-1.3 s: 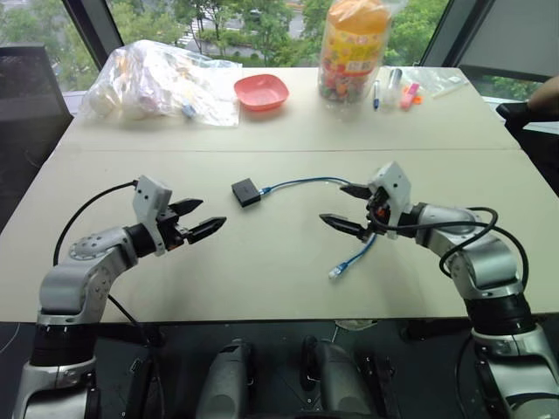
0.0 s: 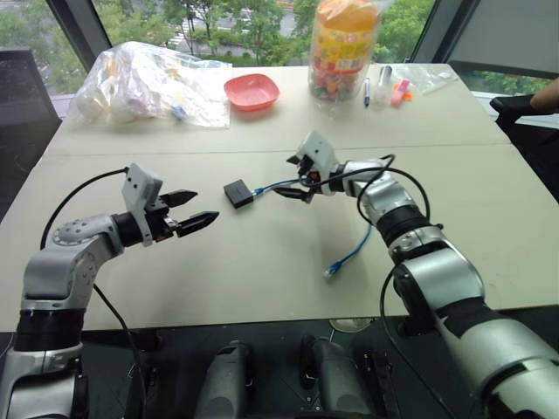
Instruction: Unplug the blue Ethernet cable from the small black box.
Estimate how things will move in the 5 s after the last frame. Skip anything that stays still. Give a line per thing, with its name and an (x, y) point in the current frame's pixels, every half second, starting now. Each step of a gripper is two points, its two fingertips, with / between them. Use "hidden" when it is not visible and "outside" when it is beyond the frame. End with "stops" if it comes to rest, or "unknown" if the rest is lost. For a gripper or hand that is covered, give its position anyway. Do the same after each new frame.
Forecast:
small black box: (238, 194) (228, 189) (226, 170) (239, 129) (248, 111) (254, 123) (260, 135) (264, 134) (265, 135) (265, 137) (262, 146)
blue Ethernet cable: (337, 210) (329, 213) (331, 212) (338, 191) (344, 179) (349, 185) (354, 191) (360, 191) (364, 191) (367, 192) (394, 199)
left gripper: (198, 193)/(219, 213) (177, 208)/(205, 223) (165, 185)/(195, 198) (215, 137)/(231, 146) (259, 109)/(263, 116) (264, 112)/(266, 119) (269, 115)/(269, 122) (273, 112)/(273, 118) (273, 113)/(273, 119) (273, 114)/(273, 120) (271, 127)/(272, 134)
right gripper: (272, 189)/(286, 160) (243, 199)/(247, 185) (238, 182)/(241, 175) (255, 143)/(257, 135) (268, 126)/(268, 116) (273, 134)/(275, 127) (279, 142)/(281, 138) (279, 143)/(280, 139) (280, 141)/(282, 137) (282, 139)/(284, 135) (333, 137)/(336, 133)

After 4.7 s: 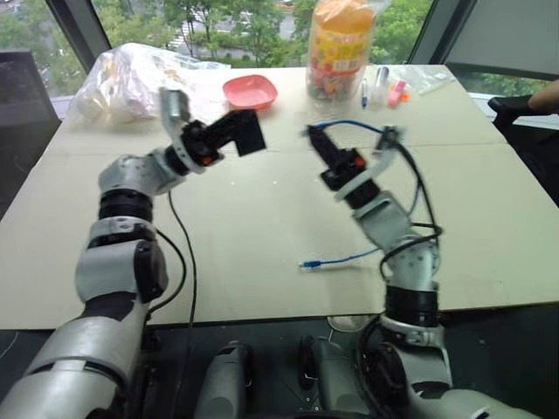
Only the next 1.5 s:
small black box: (247, 133) (272, 155) (289, 161) (292, 180)
blue Ethernet cable: (377, 190) (405, 205) (397, 236) (389, 235)
left gripper: (254, 110)/(255, 116) (282, 139)/(283, 146) (297, 145)/(303, 150) (289, 158)/(310, 175)
right gripper: (307, 130)/(309, 126) (351, 142)/(354, 138) (332, 184)/(357, 168) (322, 187)/(351, 178)

